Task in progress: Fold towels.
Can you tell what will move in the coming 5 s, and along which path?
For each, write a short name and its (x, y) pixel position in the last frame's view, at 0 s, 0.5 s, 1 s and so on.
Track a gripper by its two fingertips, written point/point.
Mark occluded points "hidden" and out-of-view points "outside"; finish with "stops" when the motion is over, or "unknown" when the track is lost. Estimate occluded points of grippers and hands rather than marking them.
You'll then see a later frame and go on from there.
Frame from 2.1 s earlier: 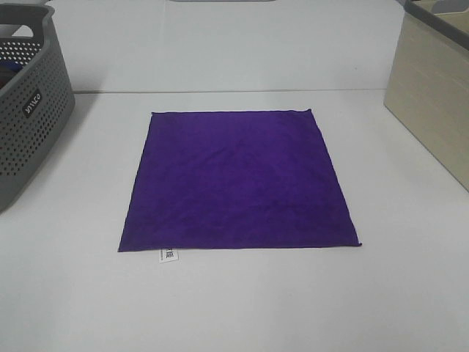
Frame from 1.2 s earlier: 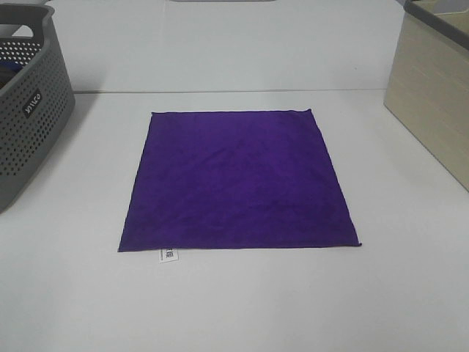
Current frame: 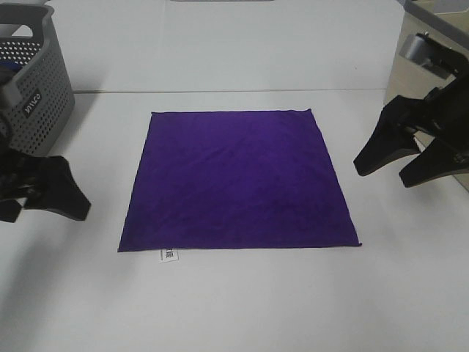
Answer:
purple towel: (237, 183) (237, 183) (237, 183) (237, 183) (237, 183) (237, 183) (237, 183) (238, 182) (240, 182) (241, 181) (240, 172)
left gripper: (85, 217)/(13, 220) (133, 227)/(72, 229) (148, 223)/(89, 228) (151, 218)/(95, 230) (153, 213)/(100, 233) (154, 209)/(104, 234) (159, 213)/(110, 239) (199, 210)/(150, 227) (191, 219)/(160, 231) (179, 230)/(169, 235) (166, 217)/(161, 221)
right gripper: (358, 172)/(404, 184) (364, 193)/(411, 205) (360, 204)/(396, 226) (354, 204)/(386, 229) (348, 201)/(378, 230) (328, 207)/(358, 233) (328, 208)/(359, 234) (307, 215)/(336, 233) (311, 222)/(329, 233) (319, 228)/(325, 234) (328, 210)/(331, 214)

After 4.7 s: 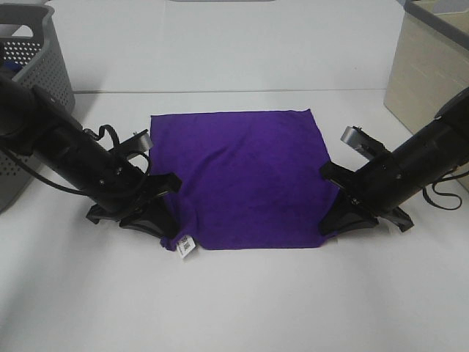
purple towel: (242, 181) (240, 166) (239, 136) (237, 133) (235, 129) (234, 132) (234, 133) (234, 133) (237, 133) (251, 133) (248, 123)
left gripper: (177, 232)/(171, 236) (162, 205)/(157, 209) (165, 117)/(160, 121) (168, 112)/(164, 116) (172, 107)/(167, 111) (177, 113)/(152, 114) (158, 120)/(112, 121) (149, 126)/(109, 135) (185, 130)/(145, 140) (197, 139)/(179, 144) (191, 99)/(186, 103)
right gripper: (321, 230)/(325, 234) (330, 196)/(333, 201) (320, 115)/(323, 119) (312, 111)/(315, 114) (303, 107)/(307, 110) (301, 103)/(322, 109) (310, 74)/(351, 84) (319, 47)/(364, 58) (321, 42)/(367, 55) (322, 43)/(368, 55) (324, 36)/(371, 48)

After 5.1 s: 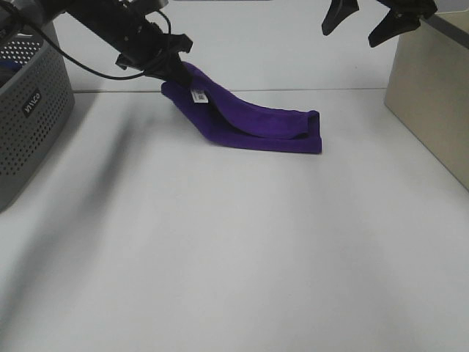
purple towel: (244, 120) (263, 123) (270, 127) (274, 130) stops
left gripper: (190, 81)/(185, 85) (252, 93)/(246, 97) (288, 104)/(273, 108) (311, 95)/(276, 98) (286, 95)/(250, 94) outside outside outside outside outside outside

